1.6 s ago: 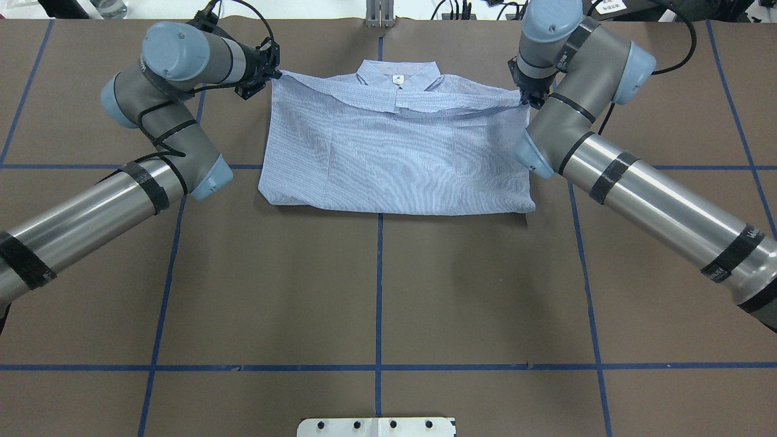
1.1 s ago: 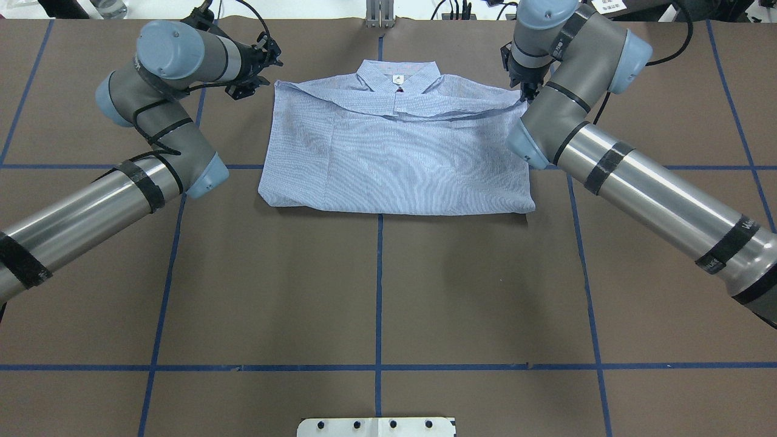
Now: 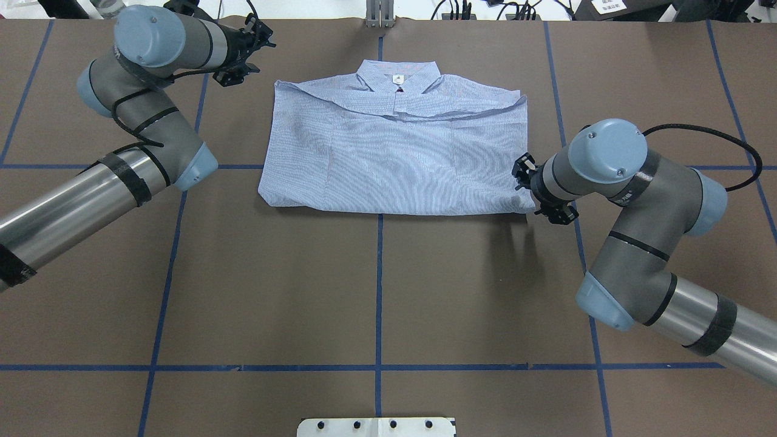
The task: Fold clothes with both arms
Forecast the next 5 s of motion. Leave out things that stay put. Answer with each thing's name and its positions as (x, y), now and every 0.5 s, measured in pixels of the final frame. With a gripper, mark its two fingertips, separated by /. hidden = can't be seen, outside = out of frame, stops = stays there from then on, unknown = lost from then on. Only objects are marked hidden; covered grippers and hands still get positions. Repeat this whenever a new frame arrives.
light blue striped shirt: (396, 146) (396, 146) (396, 146) (396, 146) (410, 177) (440, 257) (447, 277) stops
robot's left gripper: (256, 68)/(271, 45) (253, 70)/(268, 48) (247, 72)/(262, 50) (245, 73)/(260, 51) (256, 66)/(271, 43) (262, 84)/(278, 61) (266, 123)/(282, 99) (284, 199)/(303, 174) (289, 239)/(309, 216) (293, 252)/(313, 230) (297, 252)/(312, 236)
robot's right gripper: (519, 189)/(537, 211) (517, 201)/(535, 223) (520, 210)/(524, 215) (522, 212)/(522, 213) (515, 274)/(515, 274) (512, 405)/(512, 406) (493, 430)/outside (481, 280)/(522, 326) (489, 224)/(530, 263) (492, 217)/(532, 256) (493, 218)/(533, 257)

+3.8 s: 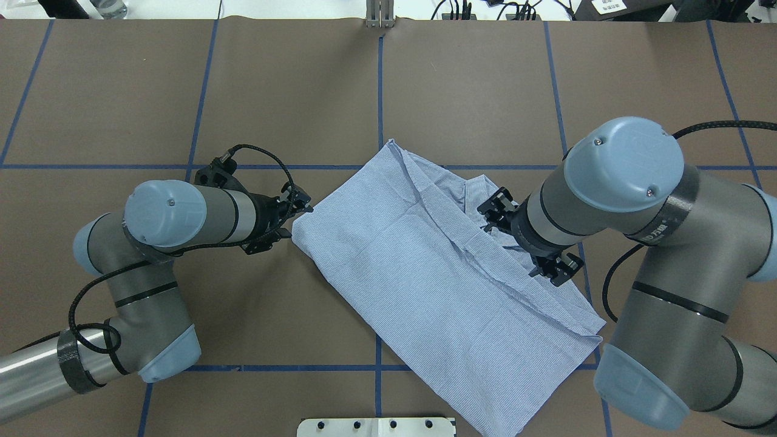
light blue striped shirt: (447, 280) (448, 280) (448, 280) (449, 280) (416, 257) (383, 225) (374, 210) stops
robot's left gripper: (289, 231)/(309, 208) (291, 249)/(312, 227) (297, 253)/(314, 235) (296, 237)/(303, 230) (277, 171)/(277, 171) (286, 107)/(286, 107) (302, 80)/(305, 78) (244, 62)/(269, 44) (204, 81)/(229, 60) (199, 88)/(223, 65) (199, 89)/(224, 66)
robot's right gripper: (490, 230)/(531, 271) (492, 217)/(532, 256) (493, 218)/(533, 256) (493, 218)/(533, 256) (494, 218)/(533, 257) (494, 215)/(534, 253) (473, 205)/(511, 242) (416, 237)/(457, 268) (402, 293)/(449, 305) (417, 315)/(440, 307) (424, 317)/(436, 309)

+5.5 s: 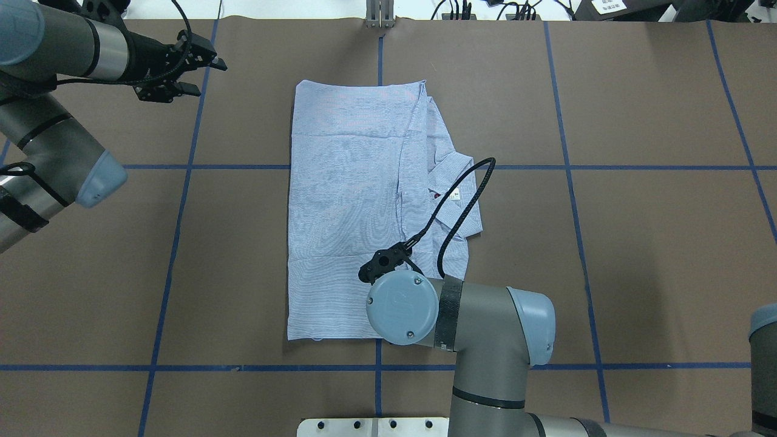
light blue striped shirt: (374, 210) (374, 210) (374, 210) (376, 213) (383, 222) (388, 232) stops
robot's right gripper: (420, 320)/(432, 312) (423, 324)/(431, 319) (424, 328)/(433, 322) (433, 326)/(435, 324) (458, 341)/(459, 340) (454, 348)/(477, 339) (448, 333)/(493, 316) (457, 321)/(500, 302) (485, 311)/(528, 292) (488, 299)/(533, 280) (449, 279)/(492, 262)

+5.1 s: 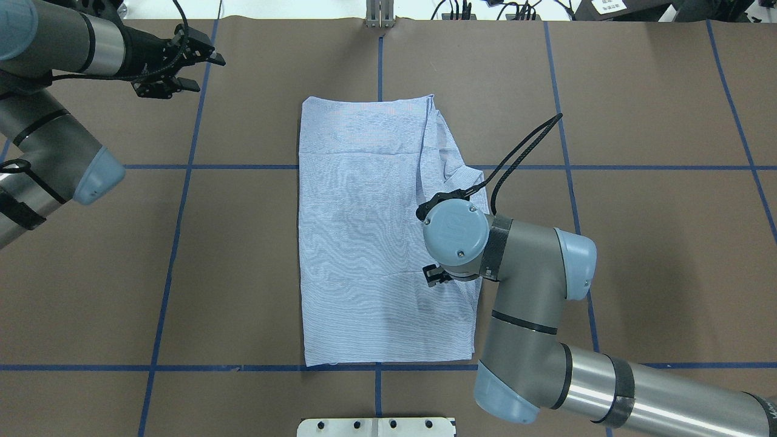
robot's right gripper: (447, 277)/(489, 260) (457, 257)/(498, 240) (492, 235)/(533, 216) (513, 234)/(555, 216) (505, 225)/(552, 214) (485, 210)/(528, 204) (483, 182)/(526, 177) (486, 182)/(531, 184) (471, 222)/(511, 248) (473, 269)/(505, 307) (479, 285)/(507, 321)

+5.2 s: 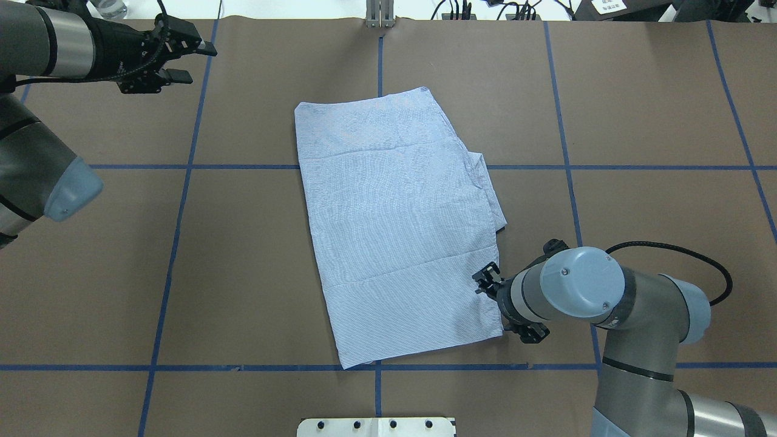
light blue striped shirt: (401, 227) (401, 227) (401, 227) (401, 227) (400, 230) (405, 244) (407, 254) stops
robot's left gripper: (191, 77)/(214, 51) (191, 77)/(214, 51) (190, 74)/(212, 49) (187, 75)/(210, 50) (188, 76)/(211, 50) (208, 130)/(231, 101) (257, 257)/(287, 224) (284, 338)/(312, 309) (296, 382)/(323, 356) (311, 389)/(334, 369) (315, 384)/(331, 370)
robot's right gripper: (480, 292)/(506, 325) (481, 306)/(506, 335) (483, 311)/(500, 331) (489, 319)/(491, 321) (484, 327)/(484, 328) (479, 356)/(480, 357) (476, 370)/(477, 372) stops

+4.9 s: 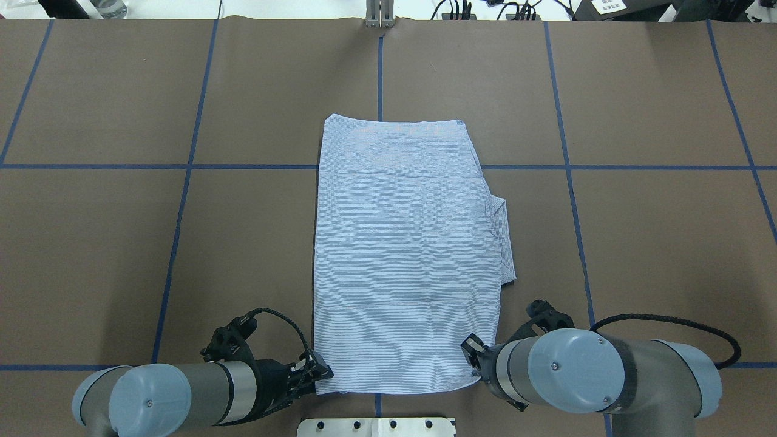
light blue striped shirt: (407, 255) (407, 255) (407, 251) (409, 225) (409, 201) (407, 195) (406, 189) (406, 181) (408, 172) (407, 166) (409, 155)
robot's left gripper: (314, 385)/(332, 369) (322, 377)/(322, 377) (328, 374)/(328, 374) (333, 304)/(333, 303) (318, 222)/(318, 222) (323, 178)/(323, 178) (322, 152)/(323, 152) (323, 140)/(323, 140) (326, 131)/(326, 131) (328, 125)/(328, 124) (332, 116)/(332, 115)
robot's right gripper: (477, 372)/(478, 373) (477, 370)/(478, 371) (477, 357)/(478, 358) (486, 295)/(487, 296) (492, 229)/(493, 231) (491, 191)/(492, 192) (486, 161)/(486, 162) (476, 141)/(476, 142) (473, 132)/(474, 133) (467, 125)/(468, 126) (469, 116)/(470, 117)

